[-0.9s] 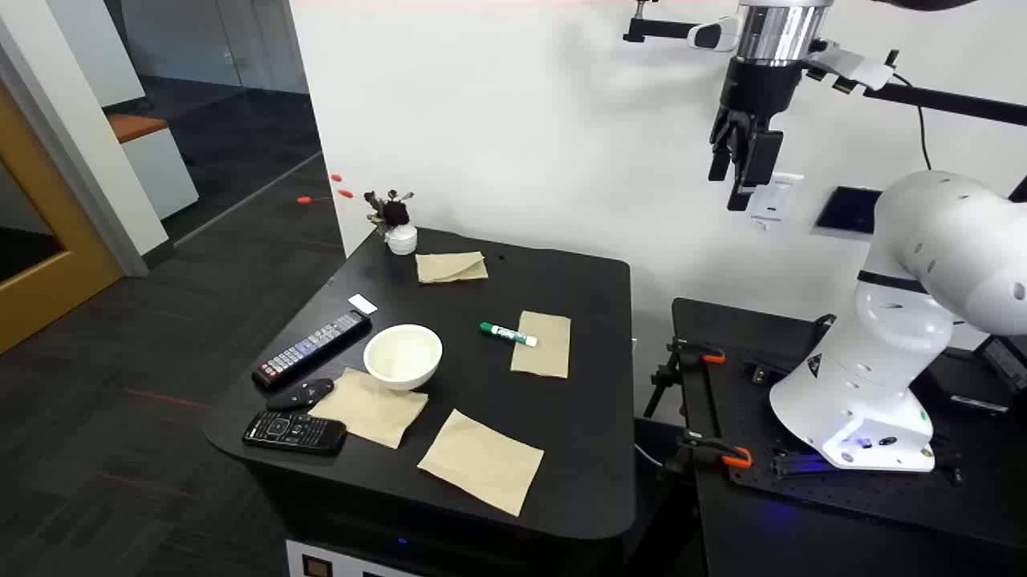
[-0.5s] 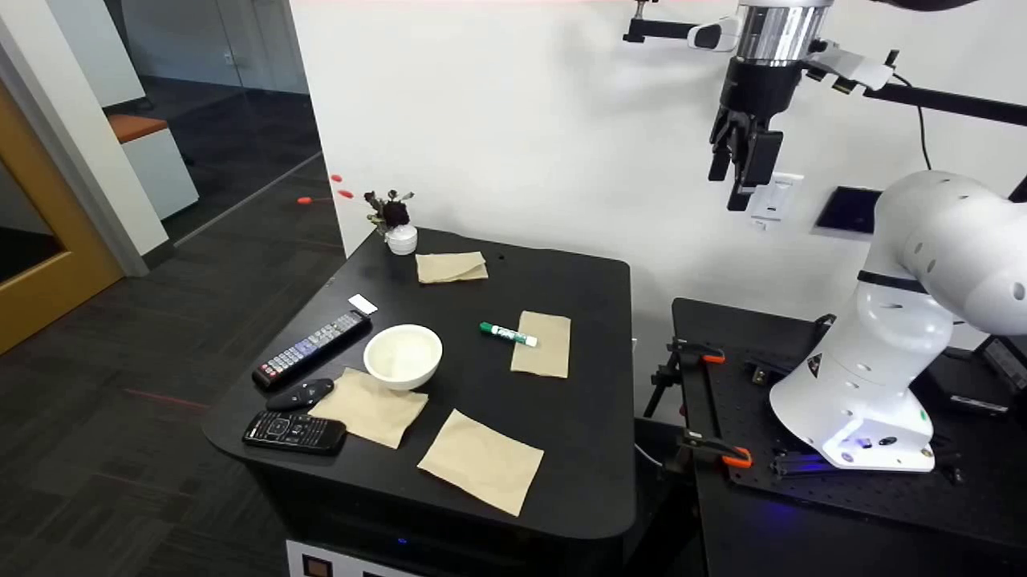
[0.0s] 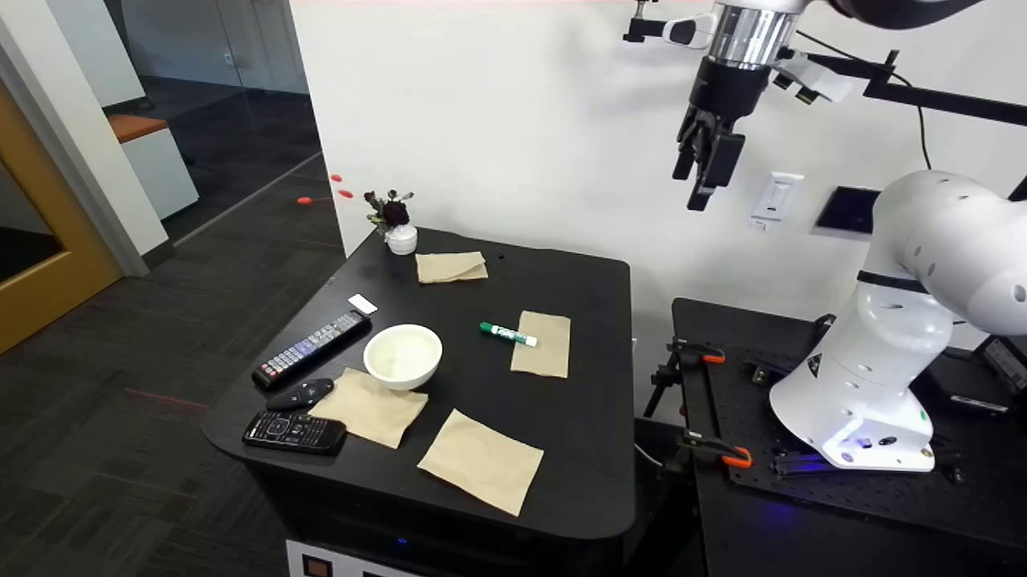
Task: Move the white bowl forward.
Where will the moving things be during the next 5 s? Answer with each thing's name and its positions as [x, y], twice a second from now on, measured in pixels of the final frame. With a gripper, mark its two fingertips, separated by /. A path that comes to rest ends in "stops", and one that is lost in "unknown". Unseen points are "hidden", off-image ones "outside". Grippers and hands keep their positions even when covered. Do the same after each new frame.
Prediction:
gripper: [679, 180]/[694, 208] [584, 203]/[586, 233] [507, 234]/[495, 265] [458, 262]/[438, 291] [432, 277]/[409, 306] [434, 275]/[411, 305] [446, 283]/[422, 312] [451, 300]/[427, 329] [449, 313]/[423, 342] [442, 318]/[416, 346] [432, 331]/[421, 343]

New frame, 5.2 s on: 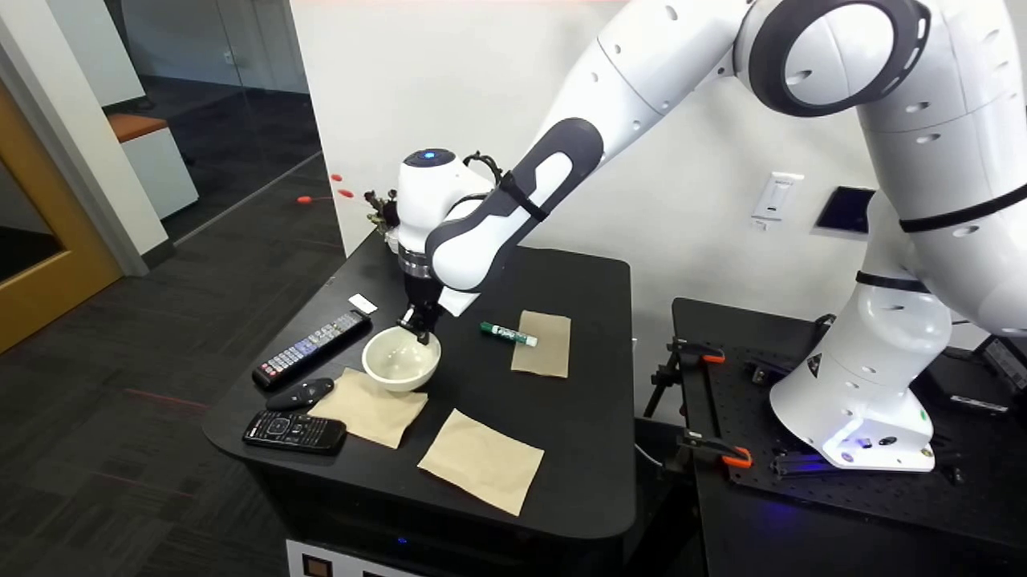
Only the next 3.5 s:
white bowl: [401, 359] [400, 360] [409, 357] [447, 367] [491, 381] [519, 391] stops
gripper: [428, 336]/[423, 341] [423, 336]/[420, 339] [433, 333]/[430, 336] [466, 337]/[463, 341] [503, 349]/[502, 353] [526, 360]/[526, 364] [522, 361]/[522, 368] [514, 336]/[512, 363]

